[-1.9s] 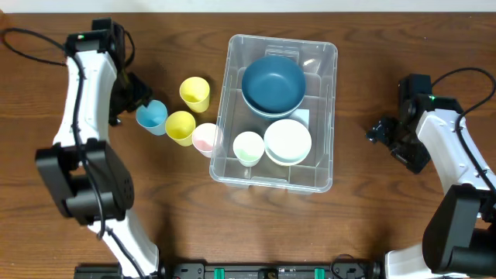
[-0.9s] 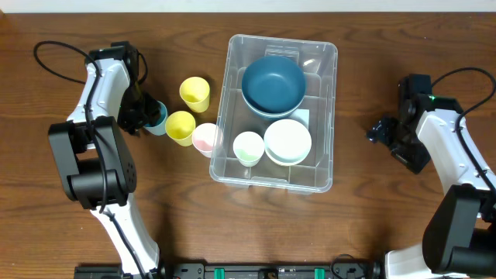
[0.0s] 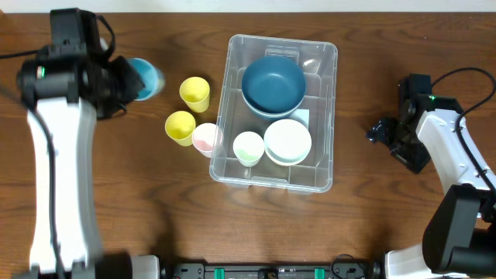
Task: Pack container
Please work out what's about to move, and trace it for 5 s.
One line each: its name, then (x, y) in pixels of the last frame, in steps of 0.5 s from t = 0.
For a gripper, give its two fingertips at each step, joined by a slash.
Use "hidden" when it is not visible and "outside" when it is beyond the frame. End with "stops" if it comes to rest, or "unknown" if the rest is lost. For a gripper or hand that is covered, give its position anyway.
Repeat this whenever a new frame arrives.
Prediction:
light blue cup: (143, 79) (218, 106) (241, 121) (240, 129) (247, 133) (248, 139) (250, 145) stops
robot's left gripper: (136, 89)/(137, 89) (206, 111)/(207, 111) (229, 125)/(230, 125) (228, 131)/(229, 131) (235, 134)/(235, 134) (232, 133)/(233, 133) (231, 134)/(236, 135) (220, 112)/(246, 114) (131, 106)/(164, 95) (138, 125)/(166, 113) (148, 144)/(175, 133)

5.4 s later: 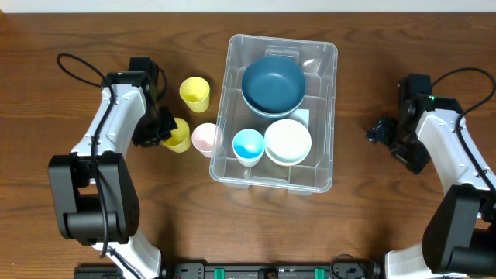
yellow cup: (175, 135) (175, 97) (215, 104) (245, 126) (247, 134) (247, 141) (247, 143) (247, 143) (247, 143) hidden hidden
pink cup: (207, 140) (207, 140) (207, 140) (207, 140) (207, 140) (207, 140) (207, 140) (205, 140) (212, 141) (236, 147) (259, 152)
robot's left gripper: (160, 141)/(166, 139) (157, 115)/(158, 115) (209, 106)/(210, 106) (231, 126)/(232, 126) (224, 128)/(237, 128) (182, 89)/(209, 82) (168, 137)/(193, 128) (179, 144)/(202, 137) (192, 143)/(193, 143) (173, 108)/(173, 108) (249, 147)/(250, 148)

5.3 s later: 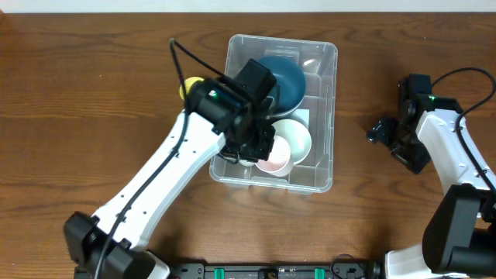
pink cup: (274, 156) (271, 154) (270, 153) (269, 158) (275, 149) (279, 144) (287, 133) (293, 125) (291, 117) (282, 117) (274, 141)
robot's left gripper: (260, 152)/(261, 152) (256, 151)/(257, 152) (257, 150)/(258, 151) (256, 154)/(257, 155) (264, 145)/(265, 145) (267, 142)/(268, 142) (276, 129)/(276, 129) (285, 115)/(286, 115) (284, 106)/(285, 106) (251, 126)/(252, 126) (260, 136)/(261, 136)

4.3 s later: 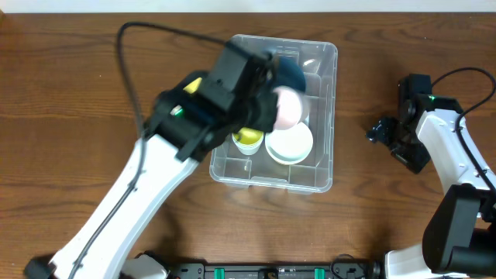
pink cup: (286, 108) (277, 132) (276, 148) (274, 152) (271, 157) (272, 157) (277, 152) (284, 144) (291, 132) (294, 120) (294, 105)
stack of small white bowls: (289, 142) (289, 142) (289, 142) (289, 142) (289, 142) (287, 144) (286, 148) (287, 153) (287, 150) (286, 146) (285, 145)
robot's left gripper: (265, 107)/(266, 107) (256, 130)/(257, 130) (262, 145)/(263, 145) (261, 148)/(262, 148) (257, 154)/(258, 154) (260, 152)/(260, 152) (264, 151)/(265, 151) (272, 141)/(273, 141) (281, 129)/(282, 129) (284, 113)/(285, 113) (278, 105)/(279, 105)

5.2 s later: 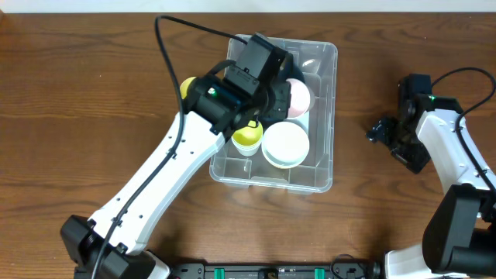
pink cup: (294, 98) (298, 100) (302, 102) (308, 112) stops
robot's left gripper: (279, 93)/(280, 93) (289, 92)/(290, 93) (291, 99)/(292, 99) (296, 107)/(297, 107) (290, 116)/(298, 118) (290, 97)/(309, 102) (198, 58)/(236, 56) (138, 79)/(172, 65) (153, 95)/(183, 81) (158, 110)/(187, 97) (161, 108)/(186, 97)

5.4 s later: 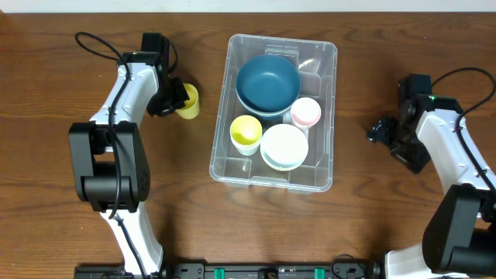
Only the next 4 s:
yellow cup: (184, 101) (183, 72) (256, 93) (297, 106) (305, 107) (306, 108) stops
robot's left gripper: (176, 108)/(178, 107) (173, 83)/(173, 83) (257, 90)/(258, 90) (291, 107)/(291, 108) (290, 101)/(294, 102) (287, 99)/(296, 101) (229, 85)/(259, 87) (149, 141)/(195, 133) (150, 137)/(195, 130)

